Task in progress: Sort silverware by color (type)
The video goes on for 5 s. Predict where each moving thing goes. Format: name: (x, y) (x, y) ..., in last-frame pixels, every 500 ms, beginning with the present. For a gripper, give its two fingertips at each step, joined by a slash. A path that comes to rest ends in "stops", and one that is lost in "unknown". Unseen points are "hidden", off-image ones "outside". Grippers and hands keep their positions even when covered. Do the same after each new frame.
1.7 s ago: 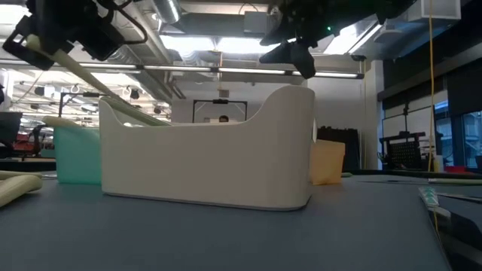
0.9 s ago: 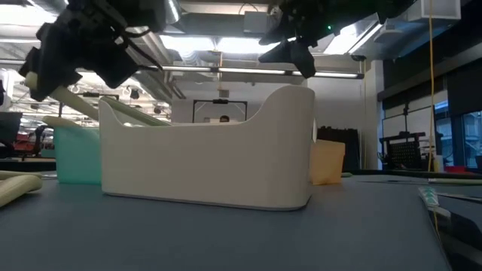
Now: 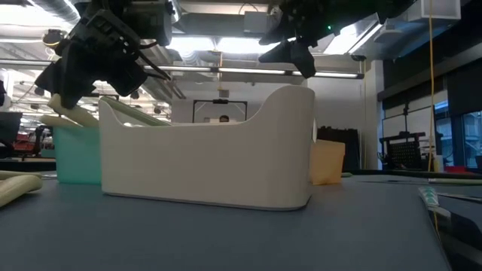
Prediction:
robot's left gripper: (61, 110)/(67, 106) (55, 107)/(66, 98) (94, 92)/(103, 81) (169, 78)/(173, 66) (172, 81)/(176, 71) stops
robot's right gripper: (260, 59)/(261, 45) (263, 60)/(263, 46) (276, 63)/(277, 50) (295, 93)/(297, 86) (312, 119)/(313, 119) (324, 142)/(320, 143) (334, 167)/(329, 167) (339, 168)/(332, 168) (342, 179)/(333, 178) stops

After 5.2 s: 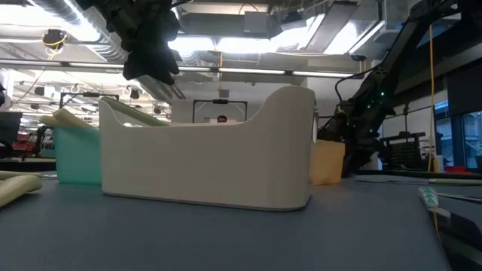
robot's right gripper: (341, 180)/(335, 179) (337, 179)/(336, 179) (325, 177)/(324, 177) (312, 174)/(312, 174) (305, 169)/(305, 169) (305, 169)/(305, 169) (307, 172)/(306, 171) (307, 174)/(306, 174) (306, 174)/(305, 172) (304, 170)/(303, 168) (303, 148)/(303, 151)

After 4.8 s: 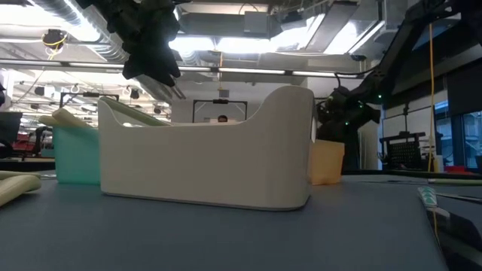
robot's right gripper: (302, 153)/(301, 154) (305, 143)/(307, 148) (317, 159)/(319, 165) (317, 170)/(319, 172) (306, 167)/(306, 169) (300, 169)/(300, 170) (294, 169)/(298, 170) (294, 168)/(297, 170) (292, 172)/(296, 171) stops

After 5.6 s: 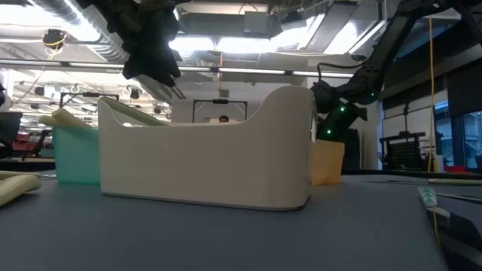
robot's left gripper: (173, 85)/(178, 77) (183, 80)/(188, 73) (183, 81)/(188, 74) (183, 81)/(188, 74) (183, 81)/(188, 74) (183, 81)/(188, 74) (183, 81)/(188, 74) (183, 81)/(188, 74) (183, 81)/(188, 74) (183, 81)/(188, 74) (187, 78)/(192, 71)
robot's right gripper: (295, 172)/(295, 172) (297, 173)/(297, 173) (300, 173)/(300, 173) (302, 176)/(305, 175) (304, 176)/(305, 176) (304, 177)/(304, 177) (306, 177)/(306, 177) (310, 166)/(310, 166) (317, 166)/(318, 166) (322, 172)/(325, 171) (323, 180)/(325, 180)

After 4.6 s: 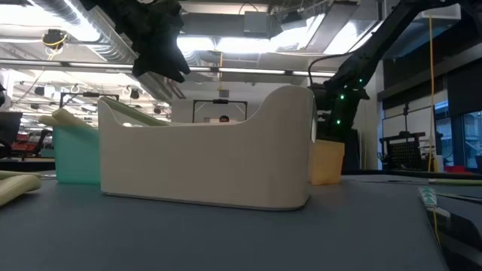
robot's left gripper: (183, 81)/(188, 74) (193, 74)/(197, 67) (233, 73)/(235, 66) (269, 93)/(270, 87) (283, 112)/(285, 106) stops
robot's right gripper: (324, 175)/(326, 174) (324, 180)/(325, 180) (323, 181)/(324, 181) (323, 181)/(323, 181) (318, 179)/(318, 179) (314, 177)/(315, 177) (293, 167)/(294, 167) (293, 173)/(293, 173) (293, 174)/(293, 174) stops

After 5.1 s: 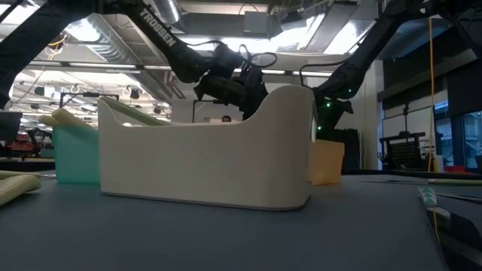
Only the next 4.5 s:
robot's left gripper: (282, 113)/(284, 107) (272, 107)/(273, 101) (269, 107)/(270, 101) (270, 107)/(271, 100) (270, 107)/(271, 101) (270, 107)/(271, 101) (266, 107)/(266, 101) (252, 85)/(252, 78) (218, 55)/(217, 49) (204, 58)/(204, 51)
robot's right gripper: (292, 176)/(294, 176) (293, 177)/(293, 177) (295, 177)/(295, 177) (296, 177)/(296, 177) (296, 177)/(297, 177) (297, 179)/(298, 179) (294, 174)/(294, 174) (291, 167)/(291, 167) (277, 137)/(277, 137) (257, 114)/(257, 114)

